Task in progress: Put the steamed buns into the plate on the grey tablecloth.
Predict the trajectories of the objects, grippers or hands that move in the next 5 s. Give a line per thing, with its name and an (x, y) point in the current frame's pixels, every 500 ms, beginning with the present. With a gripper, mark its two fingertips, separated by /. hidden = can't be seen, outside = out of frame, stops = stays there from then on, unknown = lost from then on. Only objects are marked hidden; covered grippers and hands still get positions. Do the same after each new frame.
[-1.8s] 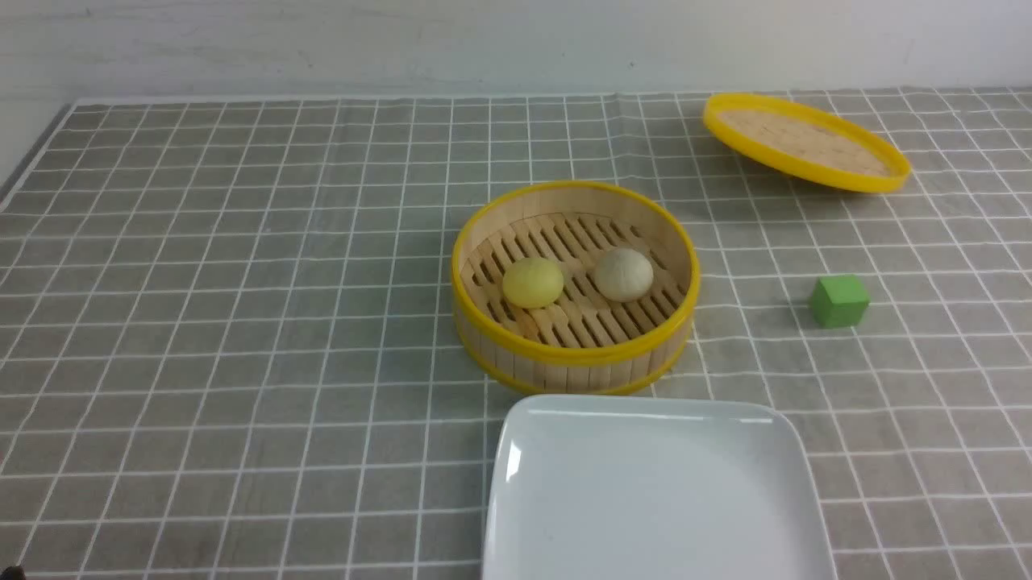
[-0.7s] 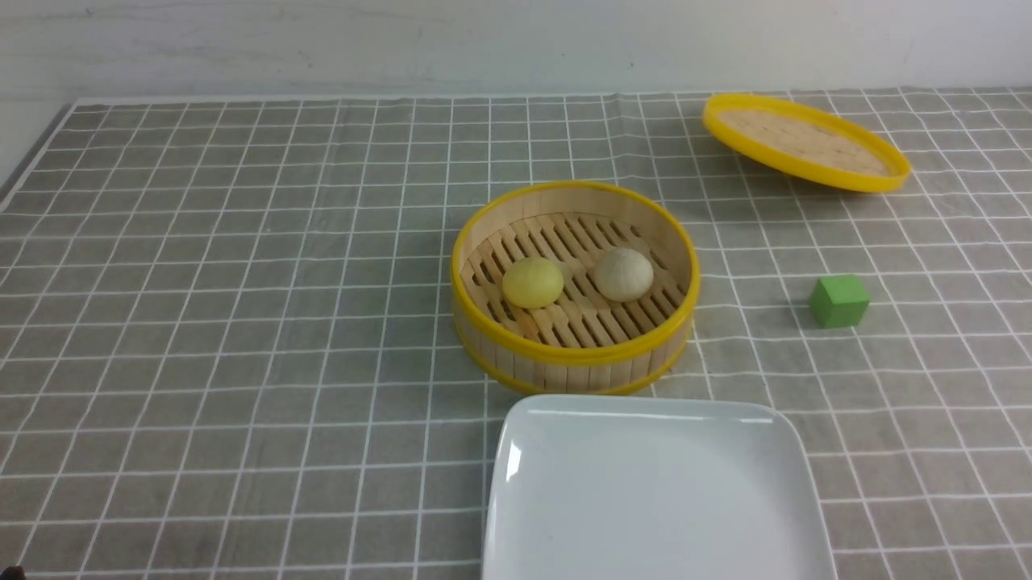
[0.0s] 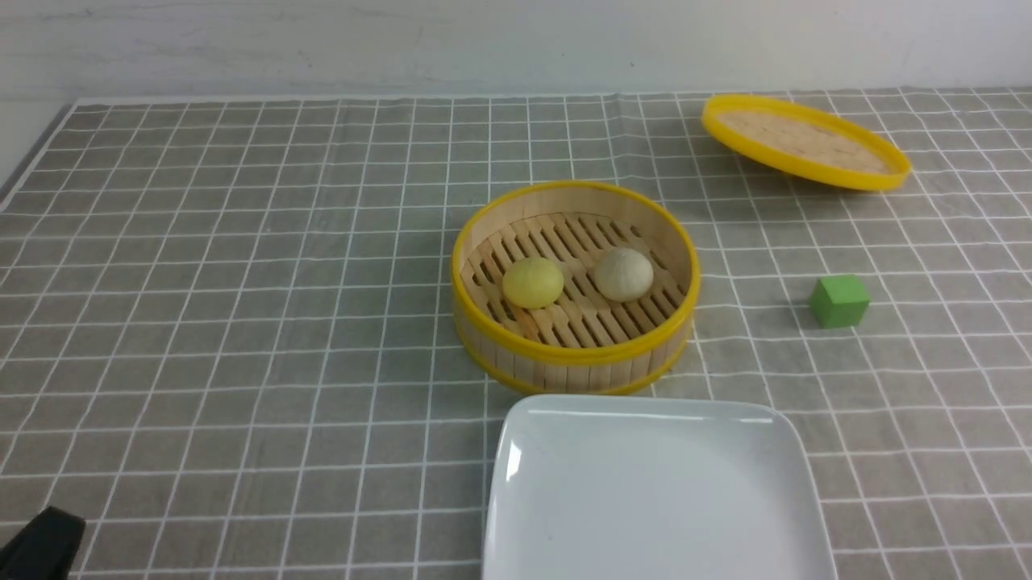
white steamed bun: (622, 274) (622, 274) (622, 274) (622, 274) (622, 274) (632, 265) (655, 241) (681, 337) (707, 462) (721, 510) (722, 509)
robot's left gripper: (49, 550)/(69, 528) (42, 497)/(28, 473) (114, 494)/(114, 493) (199, 562)/(199, 562) (200, 552)/(203, 551) (199, 551)/(204, 548) (198, 551)/(206, 547) (191, 550)/(202, 545) (181, 522)/(192, 517) (161, 452)/(199, 435) (252, 330)/(297, 310)
robot's right gripper: outside outside outside (802, 301)/(811, 306) (635, 262)/(664, 255) (610, 271)/(643, 258) (638, 253)/(641, 252) (721, 248)/(725, 248) (719, 490)/(732, 486) (741, 435)/(779, 417) (1022, 469)/(1022, 469)

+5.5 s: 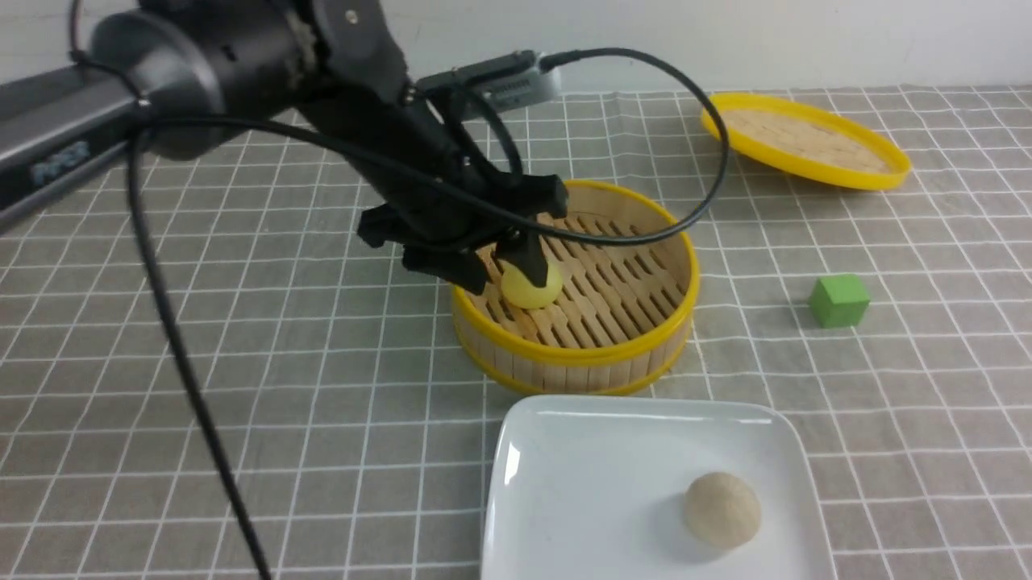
yellow steamed bun: (532, 282) (533, 282) (532, 268) (527, 244) (544, 390) (605, 493) (590, 500) (579, 506) stops
robot's left gripper: (486, 286)/(541, 279) (501, 253)/(556, 259) (519, 276)/(544, 279) (523, 146)/(526, 146) (560, 402)/(563, 403) (599, 475)/(616, 484) (603, 447)/(645, 467) (629, 316)/(662, 332) (635, 328)/(635, 328) (613, 302)/(613, 302) (570, 220)/(572, 221)

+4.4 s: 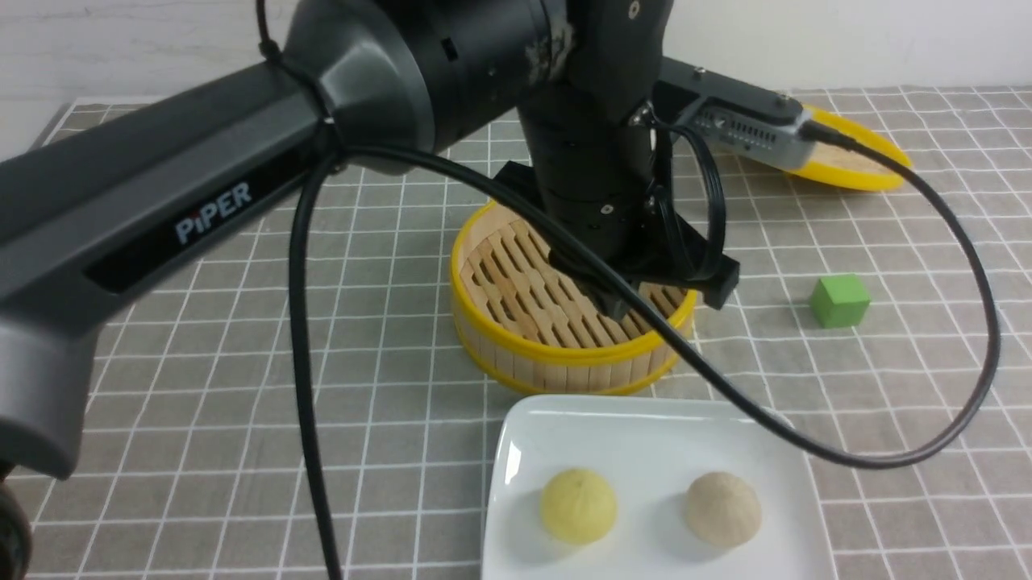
robot's left gripper: (620, 307)/(620, 307) (573, 247)/(575, 247) outside outside (70, 378)/(76, 379) (228, 424)/(234, 425) (226, 469)/(234, 470) (135, 473)/(146, 476) (33, 557)/(48, 557) outside outside

